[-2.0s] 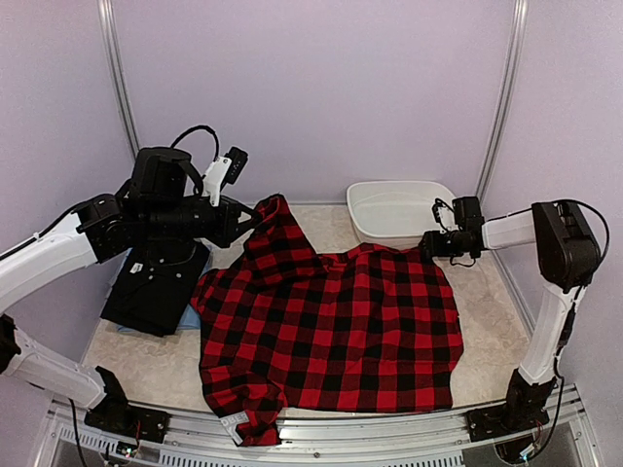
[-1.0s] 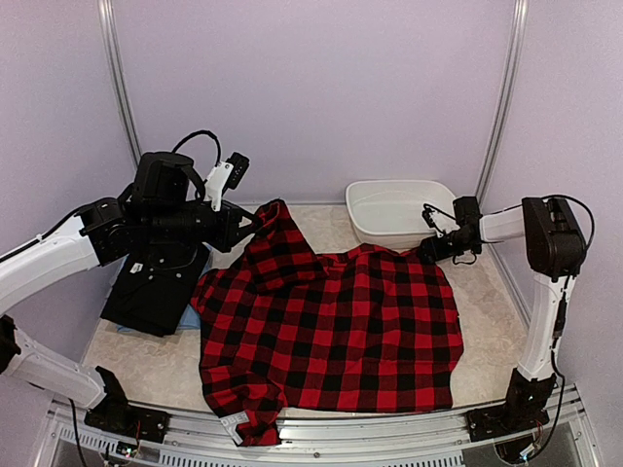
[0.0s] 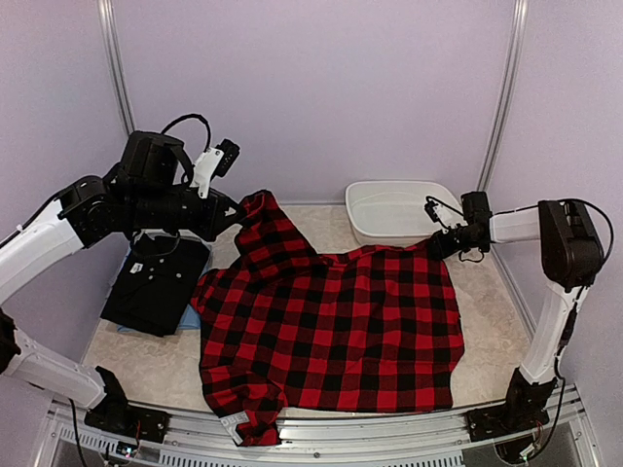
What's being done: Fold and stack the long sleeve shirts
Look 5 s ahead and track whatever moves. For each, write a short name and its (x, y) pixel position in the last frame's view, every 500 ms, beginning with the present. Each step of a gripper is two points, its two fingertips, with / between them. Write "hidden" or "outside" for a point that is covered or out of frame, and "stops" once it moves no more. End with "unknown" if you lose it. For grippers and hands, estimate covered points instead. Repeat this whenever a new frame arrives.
red and black plaid shirt: (322, 327) (319, 327) (319, 328) (318, 330) (315, 331) (311, 331) (311, 333) (313, 337) (315, 339) (317, 341) (319, 342)
robot's left gripper: (244, 213)/(245, 213) (206, 214)/(206, 215) (197, 209)/(198, 209) (200, 220)/(200, 220) (187, 221)/(188, 221) (171, 214)/(171, 215) (176, 228)/(177, 229) (182, 237)/(182, 237) (187, 244)/(187, 245) (199, 255)/(199, 256) (247, 258)/(248, 260)
robot's right gripper: (427, 246)/(428, 246) (431, 249)/(432, 248) (428, 254)/(435, 251) (430, 270)/(433, 269) (438, 277)/(438, 277) (442, 297)/(442, 297) (437, 304)/(440, 304) (442, 316)/(455, 316) (453, 306)/(468, 306) (450, 297)/(465, 297) (440, 295)/(455, 295)

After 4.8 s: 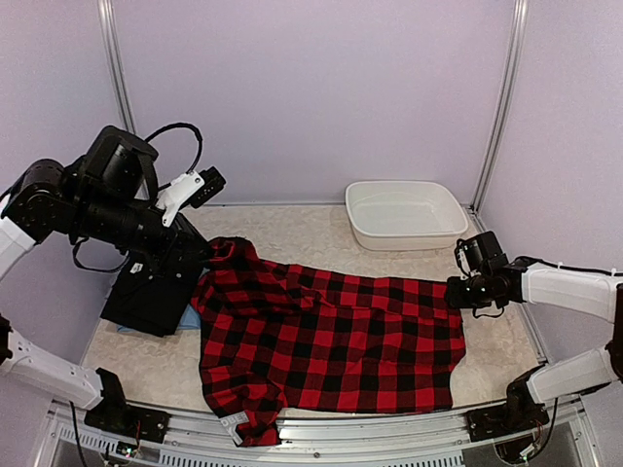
robot's left gripper: (213, 253)/(214, 254) (266, 259)/(267, 261) (260, 229)/(261, 230) (294, 266)/(294, 266) (299, 272)/(299, 272) (299, 272)/(299, 272) (299, 272)/(299, 273) (300, 273)/(300, 273) (270, 244)/(284, 264) (214, 189)/(238, 198) (231, 213)/(259, 225)
robot's right gripper: (444, 297)/(459, 297) (434, 291)/(448, 290) (382, 276)/(397, 265) (334, 265)/(342, 232) (312, 284)/(316, 257) (310, 291)/(313, 268) (311, 292)/(314, 270) (313, 284)/(313, 278) (313, 274)/(313, 274) (350, 228)/(351, 227) (401, 260)/(401, 260)

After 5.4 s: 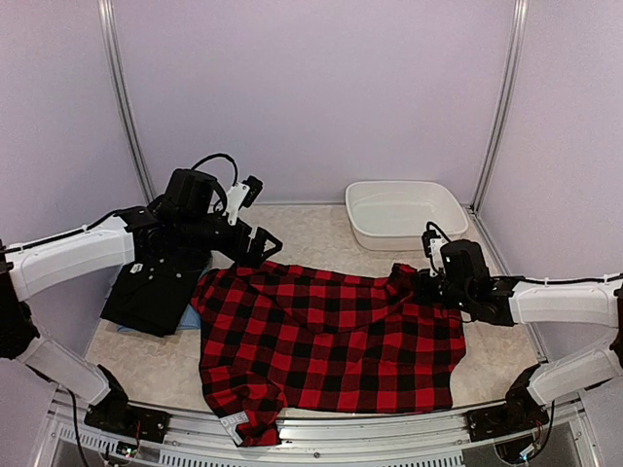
red and black plaid shirt: (321, 344) (321, 345) (321, 345) (322, 344) (327, 335) (335, 320) (340, 312) stops
robot's left gripper: (251, 231)/(281, 246) (271, 256)/(300, 272) (275, 264)/(304, 280) (278, 296)/(304, 314) (280, 292)/(307, 307) (294, 272)/(322, 283) (272, 249)/(303, 262) (278, 362)/(298, 387) (273, 395)/(287, 414) (278, 393)/(278, 393) (271, 363)/(271, 363)
robot's right gripper: (412, 279)/(413, 279) (430, 303)/(436, 304) (427, 297)/(446, 299) (395, 308)/(414, 307) (393, 292)/(411, 292) (404, 279)/(422, 278) (404, 272)/(433, 269) (415, 321)/(444, 322) (421, 337)/(449, 341) (437, 343)/(464, 348) (444, 353)/(469, 359)

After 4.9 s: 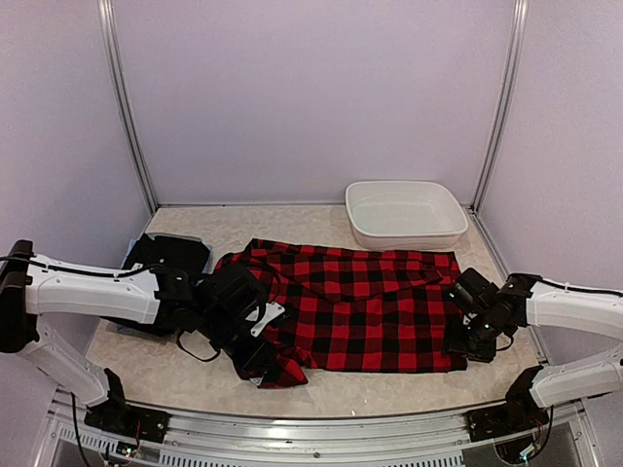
red and black plaid shirt: (341, 310) (341, 310) (341, 310) (339, 306) (337, 300) (337, 295) stops
robot's left gripper: (275, 367)/(275, 367) (274, 359)/(275, 359) (273, 356)/(274, 356) (264, 342)/(264, 343) (253, 317)/(253, 317) (266, 300)/(266, 300) (274, 287)/(274, 287) (279, 286)/(279, 286) (284, 266)/(284, 266) (275, 278)/(282, 279) (265, 272)/(281, 274)
robot's right gripper: (442, 352)/(468, 357) (445, 360)/(467, 367) (448, 362)/(461, 367) (450, 348)/(451, 349) (452, 320)/(452, 320) (451, 314)/(452, 314) (447, 305)/(455, 306) (443, 289)/(463, 292) (433, 283)/(455, 287) (425, 294)/(447, 296) (431, 293)/(453, 293)

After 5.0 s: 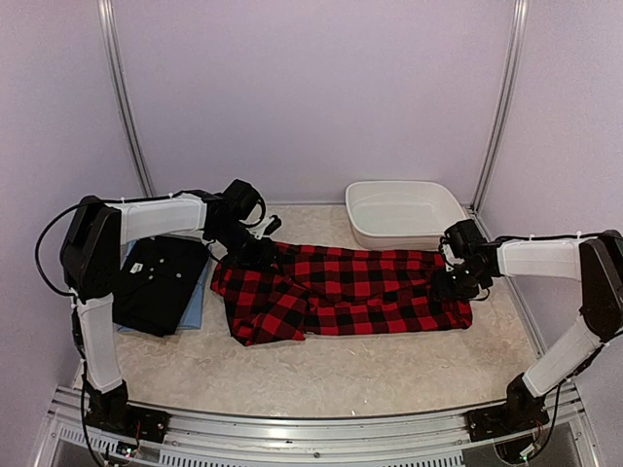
robot's left gripper: (265, 271)/(282, 273) (266, 295)/(285, 301) (259, 313)/(276, 320) (251, 331)/(265, 336) (263, 328)/(264, 328) (265, 300)/(265, 300) (276, 271)/(276, 271) (283, 225)/(283, 225) (282, 208)/(282, 208) (290, 194)/(290, 194) (278, 194)/(278, 193)
robot's right gripper: (431, 294)/(453, 293) (419, 291)/(438, 287) (397, 295)/(414, 290) (393, 302)/(410, 298) (392, 308)/(408, 304) (392, 305)/(408, 301) (387, 299)/(403, 295) (376, 270)/(393, 263) (372, 276)/(389, 269) (373, 281)/(390, 274) (406, 284)/(430, 281)

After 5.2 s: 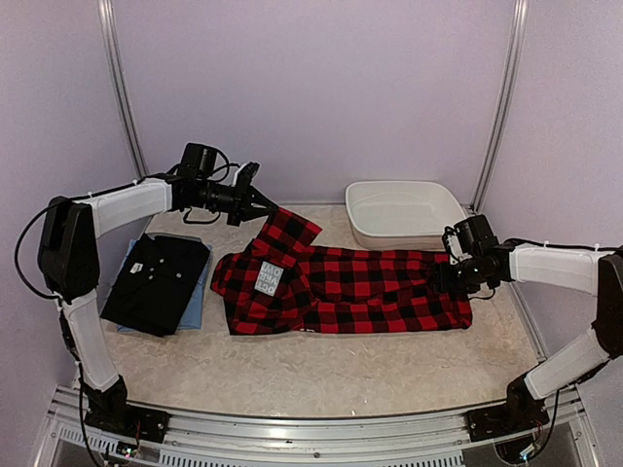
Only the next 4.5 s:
robot's left gripper: (276, 210)/(276, 209) (276, 218)/(276, 218) (276, 217)/(276, 217) (276, 217)/(276, 217) (276, 217)/(276, 217) (263, 212)/(263, 212) (270, 204)/(270, 204) (292, 198)/(292, 197) (303, 223)/(303, 223) (323, 195)/(323, 195)
robot's right gripper: (428, 284)/(450, 284) (436, 296)/(452, 296) (433, 293)/(443, 293) (440, 296)/(445, 296) (443, 296)/(443, 296) (453, 288)/(454, 288) (443, 293)/(455, 294) (437, 270)/(455, 271) (375, 262)/(390, 259) (359, 266)/(374, 263)

